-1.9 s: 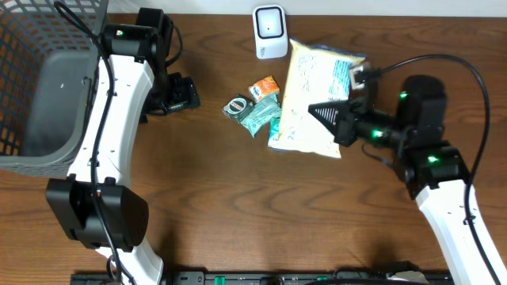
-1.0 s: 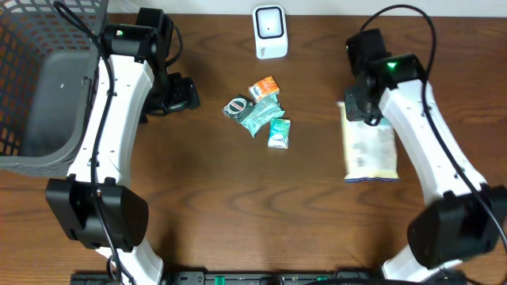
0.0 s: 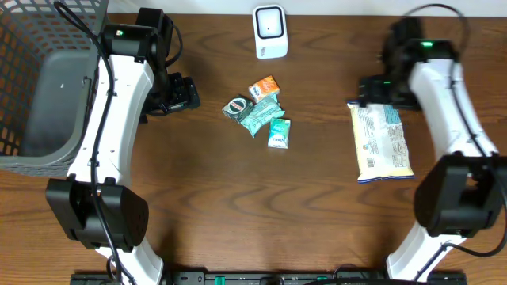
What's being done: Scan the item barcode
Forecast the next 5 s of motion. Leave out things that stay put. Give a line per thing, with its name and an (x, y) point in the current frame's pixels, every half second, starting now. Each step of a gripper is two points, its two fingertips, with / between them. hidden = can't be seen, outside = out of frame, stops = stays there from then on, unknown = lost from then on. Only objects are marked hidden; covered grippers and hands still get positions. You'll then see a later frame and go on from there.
pale yellow snack bag: (379, 141) (379, 141) (369, 135) (368, 128) (377, 123) stops
robot's right gripper: (362, 103)/(401, 106) (378, 119)/(406, 128) (363, 136)/(363, 136) (370, 104)/(370, 104) (327, 104)/(346, 100) (370, 102)/(398, 109) (391, 102)/(422, 114) (388, 104)/(419, 117) (383, 105)/(414, 117) stops

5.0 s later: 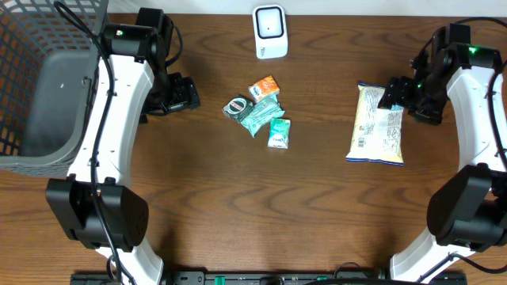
pale yellow snack bag: (378, 123) (378, 123) (378, 123) (378, 123) (378, 123) (378, 123) (378, 123) (378, 123) (372, 122) (365, 119) (353, 105)
robot's right gripper: (380, 105)/(411, 117) (377, 104)/(409, 115) (375, 104)/(407, 115) (375, 104)/(407, 115) (369, 105)/(401, 115) (369, 113)/(400, 125) (378, 112)/(410, 126) (383, 114)/(412, 130) (351, 131)/(366, 138) (350, 130)/(350, 130) (345, 111)/(345, 111)

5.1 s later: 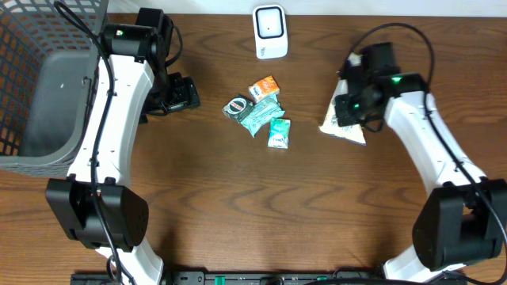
pale yellow snack bag: (350, 101) (356, 98) (369, 90) (368, 99) (357, 119) (351, 126) (344, 133) (327, 141) (313, 148) (312, 149) (295, 161)
robot's right gripper: (342, 114)/(342, 114) (350, 114)/(350, 114) (366, 108)/(366, 108) (373, 125)/(374, 125) (348, 141)/(358, 135) (342, 148)/(352, 142) (344, 150)/(353, 145) (305, 169)/(317, 162) (299, 131)/(334, 120) (308, 146)/(335, 144) (301, 170)/(301, 170)

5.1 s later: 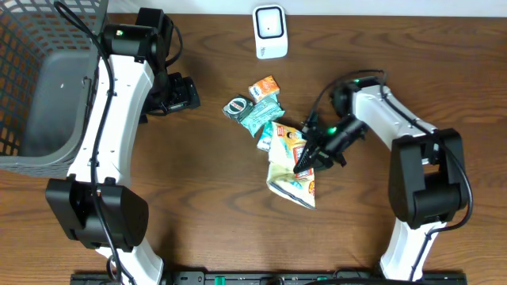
pale yellow snack bag: (292, 164) (289, 147) (293, 140) (303, 146) (301, 119) (294, 73) (276, 18) (316, 21) (382, 40) (472, 70) (493, 101)
robot's right gripper: (297, 172)/(297, 172) (292, 153)/(292, 153) (294, 146)/(294, 146) (307, 163)/(307, 163) (327, 118)/(327, 118) (305, 86)/(305, 86) outside (289, 14)/(289, 14) (411, 46)/(411, 46) (491, 76)/(492, 77) (460, 73)/(473, 90)

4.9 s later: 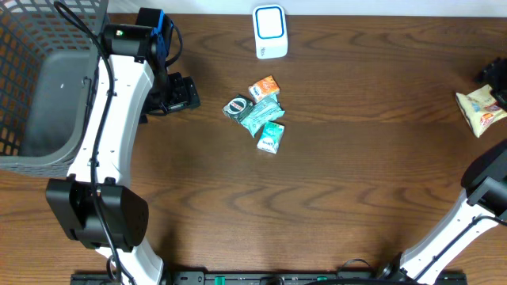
small teal tissue pack: (270, 137) (270, 137) (270, 137) (270, 137) (264, 140) (271, 141) (289, 131) (302, 145) (317, 147) (322, 147) (322, 148)
robot's right gripper: (476, 77)/(495, 97) (370, 88)/(381, 99) (289, 122)/(300, 122) (271, 135)/(280, 137) (262, 141)/(269, 145) (276, 146)/(276, 146) (296, 136)/(296, 136) (307, 148)/(307, 148) (327, 148)/(333, 147) (323, 138)/(342, 141) (319, 139)/(335, 143)

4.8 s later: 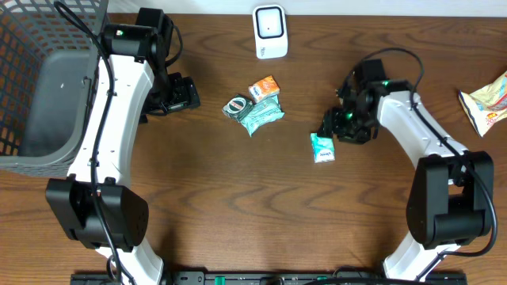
small teal tissue pack: (322, 147) (322, 148) (307, 146) (300, 150) (292, 153) (296, 90) (288, 34) (274, 21) hidden (404, 58) (451, 87)
robot's right gripper: (319, 134)/(338, 138) (319, 146)/(332, 149) (308, 146)/(308, 146) (303, 129)/(303, 129) (298, 136)/(298, 136) (309, 96)/(309, 96) (295, 14)/(295, 14) (281, 7)/(281, 7) (291, 27)/(291, 27) (438, 52)/(438, 52) (451, 69)/(480, 81)

